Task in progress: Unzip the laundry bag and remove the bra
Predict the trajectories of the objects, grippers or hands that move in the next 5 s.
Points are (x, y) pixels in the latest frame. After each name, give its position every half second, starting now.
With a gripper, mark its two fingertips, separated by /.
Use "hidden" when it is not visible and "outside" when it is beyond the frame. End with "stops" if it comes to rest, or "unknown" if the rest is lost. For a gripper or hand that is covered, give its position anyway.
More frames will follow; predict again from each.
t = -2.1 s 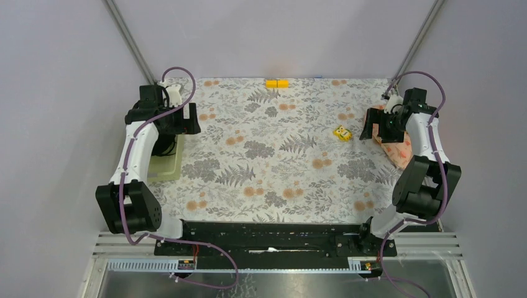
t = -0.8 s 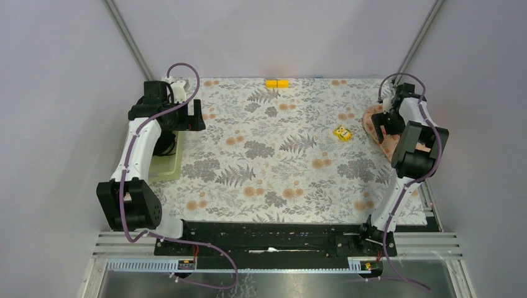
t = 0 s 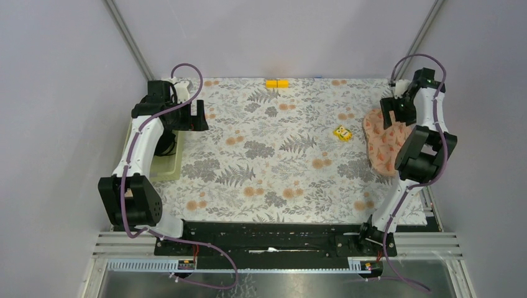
pink patterned laundry bag: (388, 142) (380, 143) (350, 146) (302, 138) (285, 135) (285, 136) (287, 136) (290, 137) stops
small yellow toy block: (343, 133) (339, 133) (317, 131) (275, 124) (263, 122) stops
robot's left gripper: (187, 127)/(208, 127) (187, 127)/(208, 128) (187, 127)/(207, 128) (185, 125)/(206, 128) (204, 132)/(222, 136) (228, 147)/(241, 157) (259, 158)/(265, 171) (262, 165)/(265, 172) (262, 159)/(266, 167) (265, 156)/(268, 165) (270, 159)/(271, 161)
robot's right gripper: (385, 128)/(406, 125) (375, 151)/(392, 149) (340, 154)/(356, 152) (293, 140)/(306, 141) (283, 138)/(295, 139) (278, 137)/(288, 135) (282, 155)/(290, 153) (287, 158)/(294, 157) (292, 161)/(298, 158) stops

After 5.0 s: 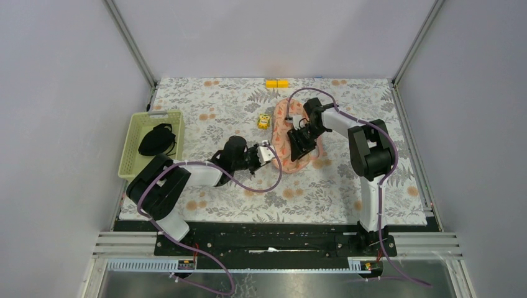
pink patterned laundry bag: (294, 137) (287, 138) (278, 144) (274, 148) stops
robot's left gripper: (270, 160)/(271, 161) (272, 167)/(272, 167) (281, 181)/(281, 181) (293, 180)/(295, 189) (278, 160)/(278, 177) (279, 160)/(278, 170) (280, 162)/(279, 164) (281, 165)/(281, 165) (279, 168)/(279, 168) (281, 160)/(281, 160) (281, 160)/(281, 160)
robot's right gripper: (293, 161)/(298, 159) (293, 160)/(298, 159) (293, 160)/(298, 160) (291, 160)/(297, 160) (292, 160)/(297, 158) (289, 154)/(296, 150) (314, 141)/(321, 139) (312, 170)/(318, 168) (302, 172)/(308, 167) (303, 175)/(310, 170) (300, 166)/(306, 161)

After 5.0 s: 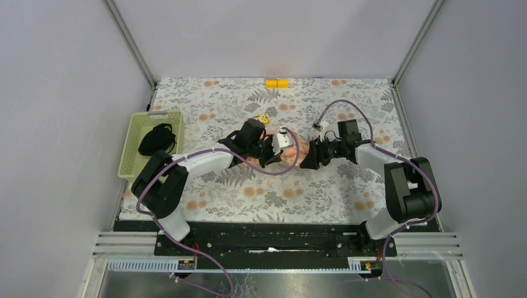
robot's left gripper: (281, 160)/(281, 160) (282, 161)/(282, 161) (281, 161)/(281, 161) (281, 159)/(281, 159) (281, 158)/(281, 158) (280, 158)/(280, 158) (276, 157)/(276, 157) (272, 153)/(273, 158) (290, 166)/(289, 182) (288, 174)/(288, 174) (279, 177)/(279, 177)
robot's right gripper: (300, 166)/(306, 161) (299, 166)/(304, 163) (300, 168)/(303, 165) (300, 170)/(303, 167) (299, 169)/(302, 167) (302, 171)/(302, 171) (307, 170)/(307, 170) (305, 170)/(305, 170) (296, 174)/(296, 174) (297, 177)/(297, 177) (304, 174)/(304, 174)

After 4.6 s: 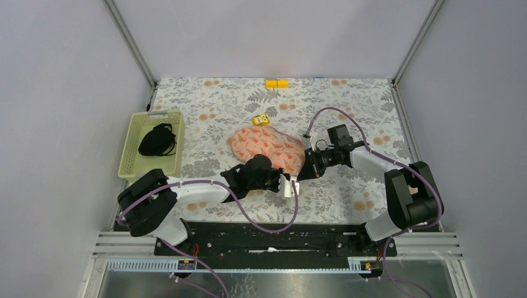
pink patterned laundry bag: (268, 149) (277, 147) (278, 148) (279, 148) (283, 149) (288, 149) (290, 149) (290, 150) (290, 153) (291, 156) (290, 158)
robot's left gripper: (287, 175)/(287, 175) (277, 176)/(277, 176) (287, 176)/(285, 190) (290, 180)/(290, 183) (285, 183)/(285, 183) (275, 180)/(275, 180) (283, 168)/(284, 184) (293, 175)/(293, 183) (285, 180)/(285, 180) (279, 179)/(279, 179) (288, 170)/(289, 187)
robot's right gripper: (298, 178)/(298, 178) (305, 175)/(305, 175) (302, 177)/(302, 177) (301, 177)/(301, 177) (303, 178)/(303, 178) (307, 176)/(307, 176) (303, 179)/(303, 179) (301, 178)/(301, 178) (301, 178)/(301, 178) (308, 172)/(308, 172) (305, 173)/(305, 173)

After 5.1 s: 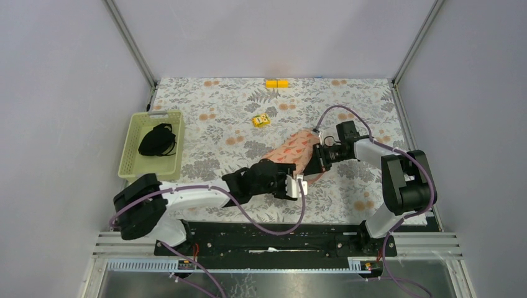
pink patterned laundry bag: (290, 158) (288, 160) (288, 159) (286, 157) (285, 158) (282, 161) (279, 161) (276, 160) (275, 157) stops
robot's left gripper: (294, 169)/(295, 186) (293, 173)/(294, 178) (290, 174)/(290, 174) (282, 171)/(282, 171) (275, 165)/(277, 175) (294, 164)/(296, 181) (298, 171)/(298, 174) (289, 174)/(289, 174) (280, 169)/(280, 170) (295, 171)/(295, 185) (298, 180)/(297, 180)
robot's right gripper: (303, 173)/(303, 173) (301, 175)/(301, 175) (305, 173)/(305, 173) (315, 168)/(315, 168) (319, 168)/(319, 168) (311, 173)/(311, 173) (308, 175)/(308, 175) (315, 172)/(315, 172) (315, 173)/(315, 173) (306, 180)/(306, 180) (306, 180)/(306, 180)

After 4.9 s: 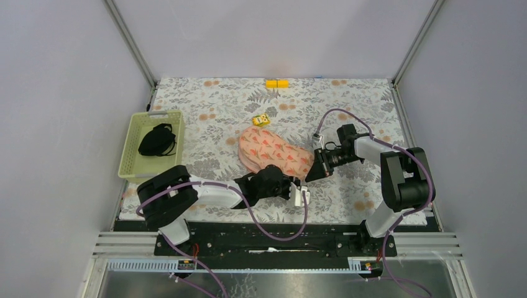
pink patterned laundry bag: (273, 154) (274, 155) (276, 154) (276, 152) (277, 151) (280, 152) (283, 152) (284, 152) (286, 151) stops
robot's left gripper: (298, 179)/(297, 182) (292, 182)/(292, 182) (286, 181)/(286, 181) (291, 176)/(290, 192) (294, 180)/(294, 191) (291, 185)/(291, 185) (284, 188)/(284, 188) (279, 173)/(279, 186) (292, 179)/(292, 192) (292, 185)/(292, 185) (292, 184)/(292, 184)

